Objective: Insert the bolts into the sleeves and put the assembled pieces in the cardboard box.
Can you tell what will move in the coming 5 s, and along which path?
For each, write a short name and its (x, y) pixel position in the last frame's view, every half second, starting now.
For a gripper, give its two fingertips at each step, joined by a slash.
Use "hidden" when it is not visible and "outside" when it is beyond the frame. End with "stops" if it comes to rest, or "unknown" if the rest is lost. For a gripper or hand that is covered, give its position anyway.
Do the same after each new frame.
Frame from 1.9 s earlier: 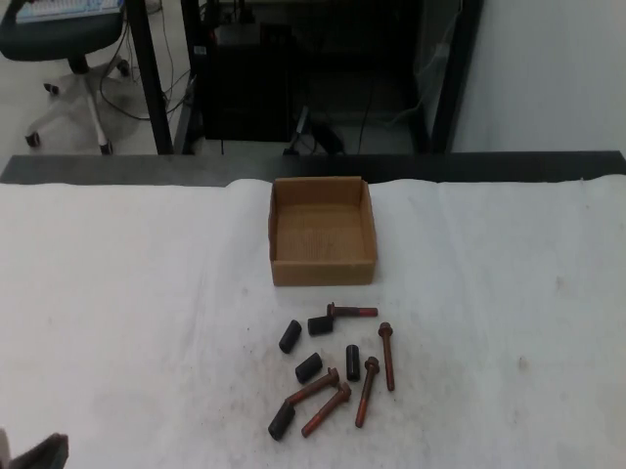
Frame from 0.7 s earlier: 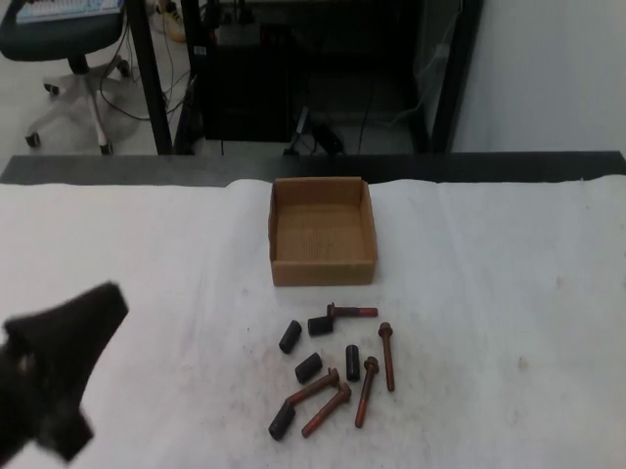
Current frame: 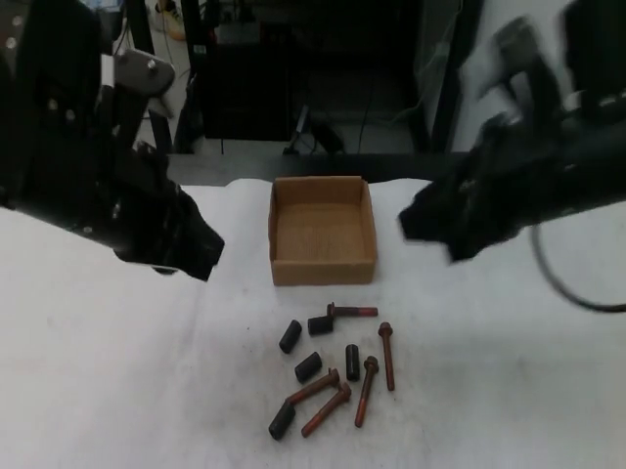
rusty bolt: (327, 409) (327, 409) hidden hidden (327, 409) (329, 409) (331, 409) (331, 396) (331, 328) (299, 233) (226, 211)
left gripper: (220, 250)/(218, 240) (297, 340)/(292, 327) (322, 405)/(308, 391) (340, 431)/(320, 416) (344, 412)/(325, 396) (343, 412)/(327, 397) (341, 412)/(329, 399) (342, 397)/(331, 386) (344, 327)/(333, 316) (312, 225)/(302, 214) (235, 195)/(231, 180)
right gripper: (406, 231)/(403, 215) (435, 278)/(428, 262) (471, 263)/(466, 248) (493, 254)/(488, 239) (493, 255)/(488, 240) (494, 256)/(489, 242) (494, 258)/(489, 243) (497, 257)/(492, 242) (512, 251)/(508, 235) (518, 240)/(514, 225) (438, 248)/(435, 232)

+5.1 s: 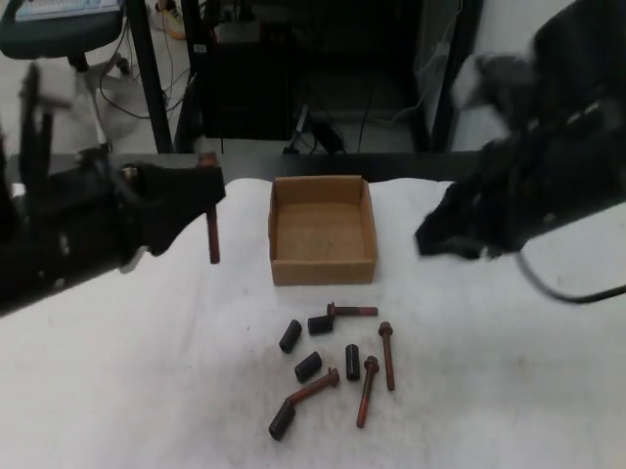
rusty bolt: (211, 207) (191, 190) (183, 184) (184, 193) (185, 201) (185, 202) (185, 202) (185, 202) (185, 202) (185, 196) (185, 181)
black sleeve: (353, 362) (353, 362) (353, 362) (353, 362) (353, 362) (353, 362) (353, 362) (353, 363) (353, 365) (347, 342) (331, 282)
left gripper: (220, 189)/(216, 173) (200, 173)/(195, 156) (192, 166)/(187, 149) (192, 173)/(188, 157) (193, 182)/(189, 166) (194, 184)/(189, 167) (194, 184)/(189, 167) (194, 184)/(189, 167) (194, 184)/(189, 167) (194, 178)/(189, 161) (194, 163)/(188, 147)
right gripper: (423, 250)/(420, 234) (377, 303)/(390, 289) (358, 347)/(379, 338) (344, 384)/(368, 376) (345, 384)/(369, 378) (348, 374)/(372, 369) (348, 375)/(372, 370) (349, 378)/(372, 373) (350, 381)/(371, 374) (344, 358)/(360, 349) (330, 296)/(335, 282)

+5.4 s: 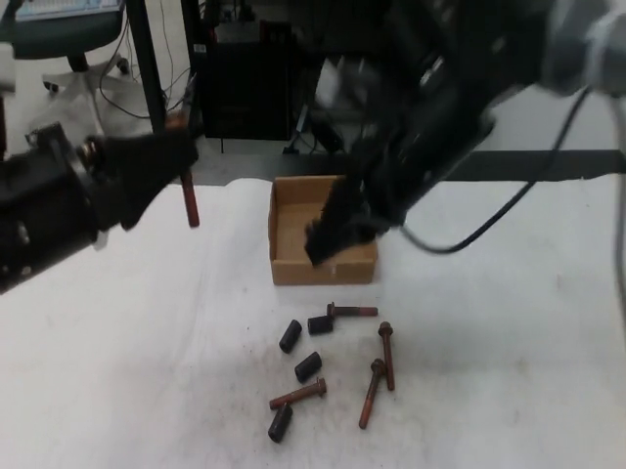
rusty bolt: (185, 169) (175, 68) (246, 58) (269, 45) (271, 21) (273, 8) (276, 20) (279, 41) (280, 79) (281, 121) (297, 145)
black sleeve: (319, 234) (306, 169) (289, 169) (282, 130) (283, 188) (287, 125) (285, 123) (283, 123) (283, 123) (283, 123) (297, 144)
left gripper: (194, 151)/(188, 135) (178, 37)/(168, 23) (251, 30)/(242, 9) (278, 21)/(270, 2) (280, 5)/(271, 0) (268, 2)/(259, 0) (285, 4)/(276, 0) (288, 21)/(281, 1) (293, 55)/(283, 25) (299, 93)/(284, 56) (268, 134)/(256, 98)
right gripper: (319, 247)/(315, 229) (299, 186)/(303, 161) (276, 189)/(286, 161) (267, 152)/(279, 123) (272, 211)/(279, 182) (274, 150)/(285, 118) (272, 148)/(283, 117) (270, 147)/(281, 117) (270, 146)/(281, 117) (269, 146)/(281, 116) (287, 162)/(299, 140)

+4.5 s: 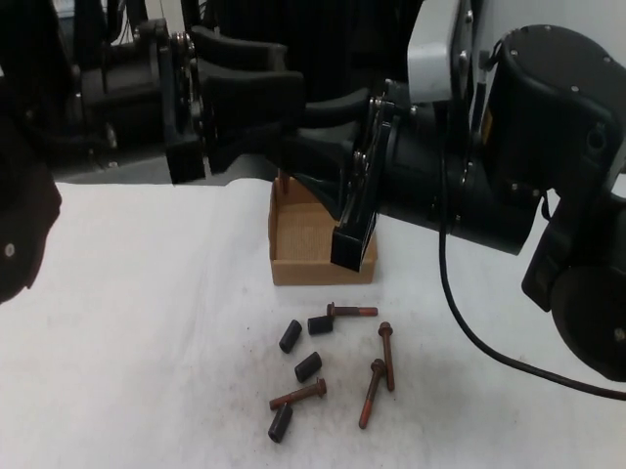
rusty bolt: (281, 121) (297, 145) (313, 169) (329, 193) (327, 210) (325, 227) (324, 234) stops
black sleeve: (283, 123) (297, 144) (312, 165) (327, 187) (324, 204) (321, 222) (320, 229) stops
left gripper: (299, 93)/(284, 56) (268, 134)/(256, 98) (237, 176)/(228, 141) (205, 217)/(201, 184) (216, 232)/(212, 206) (227, 247)/(224, 228) (251, 271)/(248, 254) (286, 300)/(279, 284) (313, 323)/(304, 308) stops
right gripper: (269, 146)/(281, 116) (287, 162)/(299, 140) (304, 178)/(318, 163) (322, 193)/(336, 187) (319, 174)/(336, 168) (315, 154)/(336, 149) (338, 186)/(359, 181) (377, 251)/(397, 247) (407, 300)/(426, 297) (384, 358)/(403, 355) (386, 372)/(406, 368)

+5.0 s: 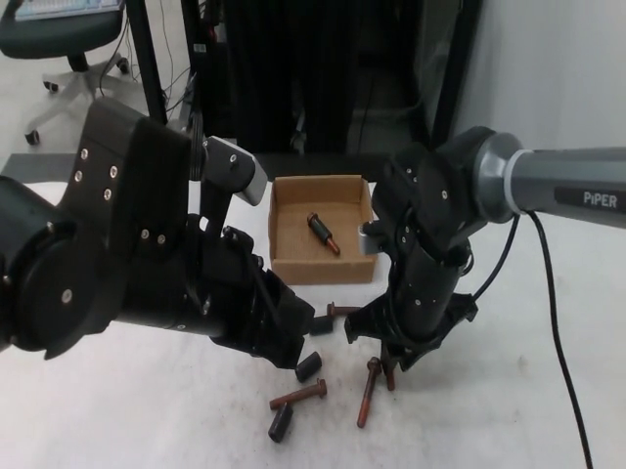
rusty bolt: (387, 356) (387, 356) (392, 348) (404, 329) (415, 310) (486, 167) (535, 151) (552, 161) stops
left gripper: (312, 323)/(303, 308) (312, 323)/(303, 308) (311, 326)/(301, 310) (308, 332)/(297, 316) (306, 339)/(292, 322) (300, 345)/(280, 336) (299, 320)/(278, 310) (297, 324)/(275, 315) (301, 333)/(280, 323) (302, 342)/(281, 330) (302, 352)/(282, 340)
right gripper: (386, 372)/(406, 368) (383, 368)/(400, 365) (386, 356)/(400, 352) (396, 331)/(410, 327) (406, 306)/(421, 301) (472, 153)/(473, 126) (519, 135)/(518, 100) (536, 146)/(535, 110) stops

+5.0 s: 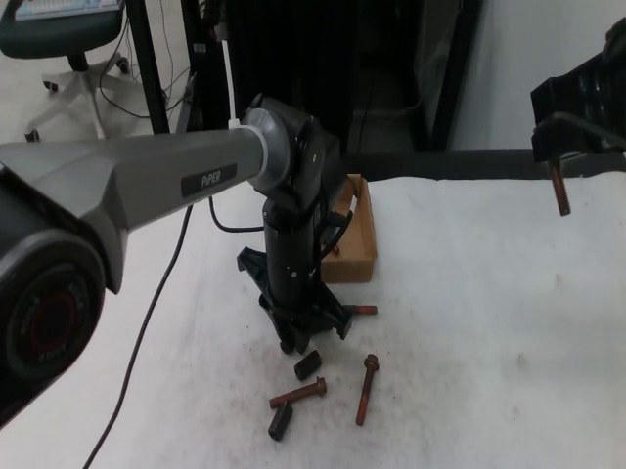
rusty bolt: (555, 164) (555, 164) (546, 128) (486, 23) (378, 5) (313, 3) (288, 3) (272, 5) stops
black sleeve: (291, 338) (291, 340) (322, 265) hidden (287, 146) (287, 167) (289, 135) (288, 98) (279, 54) (277, 44) (255, 33)
left gripper: (302, 352)/(282, 340) (298, 353)/(284, 345) (329, 278)/(315, 271) (289, 162)/(276, 149) (295, 161)/(277, 138) (298, 182)/(286, 158) (299, 149)/(288, 124) (298, 111)/(286, 85) (291, 67)/(277, 42) (290, 58)/(275, 32) (269, 46)/(253, 20)
right gripper: (537, 149)/(536, 112) (537, 149)/(536, 112) (530, 116)/(529, 81) outside outside outside outside outside outside outside outside

